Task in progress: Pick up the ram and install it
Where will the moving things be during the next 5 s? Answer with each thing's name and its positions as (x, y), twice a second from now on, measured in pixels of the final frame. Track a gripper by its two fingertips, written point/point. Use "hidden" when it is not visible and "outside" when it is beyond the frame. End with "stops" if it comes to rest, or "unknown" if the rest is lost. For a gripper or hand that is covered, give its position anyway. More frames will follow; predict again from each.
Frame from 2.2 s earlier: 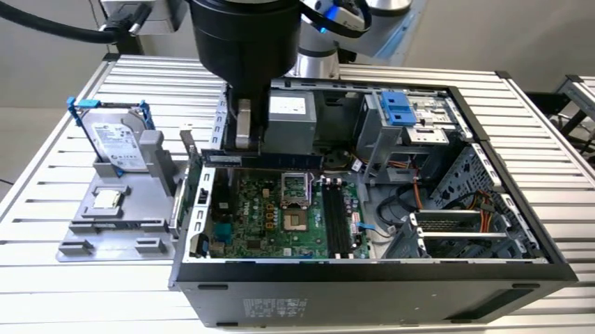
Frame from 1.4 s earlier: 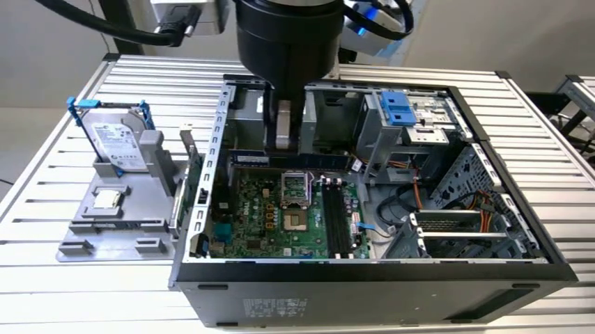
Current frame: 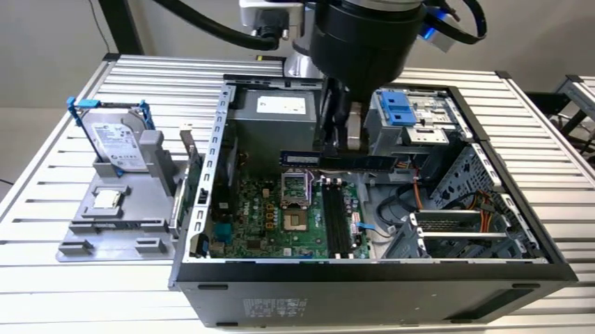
blue RAM stick: (339, 161) (358, 161) (375, 161) (387, 161) (400, 161) (410, 161) (408, 158) (404, 149) (400, 138) (396, 130) (397, 129)
gripper: (327, 161)/(327, 161) (344, 161)/(344, 161) (361, 161)/(361, 161) (376, 161)/(376, 161) (389, 162)/(389, 162) (395, 162)/(395, 162) (394, 159)/(394, 159) (390, 149)/(390, 149) (387, 139)/(387, 139) (383, 130)/(383, 130) (384, 128)/(384, 128)

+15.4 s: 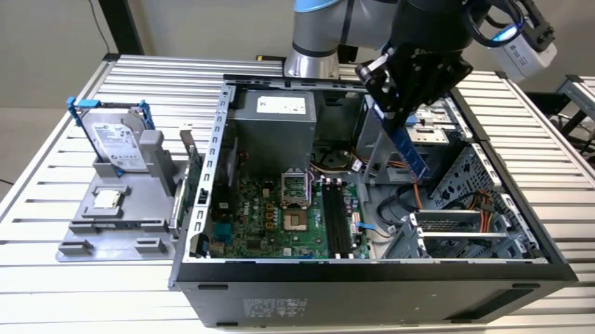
blue RAM stick: (399, 137) (398, 138) (398, 138) (397, 140) (397, 142) (395, 145) (395, 147) (394, 149) (393, 150) stops
gripper: (391, 129)/(391, 129) (391, 129)/(391, 129) (391, 130)/(391, 130) (391, 131)/(391, 131) (390, 133)/(390, 133) (389, 135)/(389, 135) (389, 136)/(389, 136) (388, 138)/(388, 138) (387, 140)/(387, 140) stops

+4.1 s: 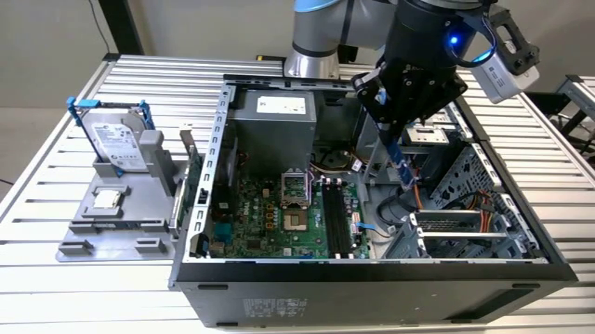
blue RAM stick: (393, 150) (392, 152) (391, 154) (390, 156) (390, 157) (389, 159) (388, 160) (387, 161) (386, 163) stops
gripper: (387, 140)/(387, 140) (387, 142)/(387, 142) (386, 143)/(386, 143) (385, 145)/(385, 145) (385, 147)/(385, 147) (384, 148)/(384, 148) (383, 150)/(383, 150) (382, 152)/(382, 152) (382, 153)/(382, 153) stops

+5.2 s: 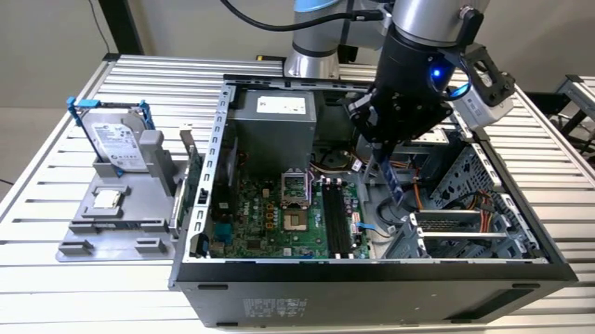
blue RAM stick: (385, 167) (384, 168) (383, 169) (381, 169) (379, 168) (377, 167) (376, 168) (374, 172) (373, 175) (371, 180) (369, 184)
gripper: (380, 157)/(380, 157) (379, 159)/(379, 159) (379, 161)/(379, 161) (377, 159)/(377, 159) (374, 155)/(374, 155) (373, 156)/(373, 156) (371, 158)/(371, 158) (370, 161)/(370, 161) (369, 164)/(369, 164) (367, 168)/(367, 168) (366, 172)/(366, 172)

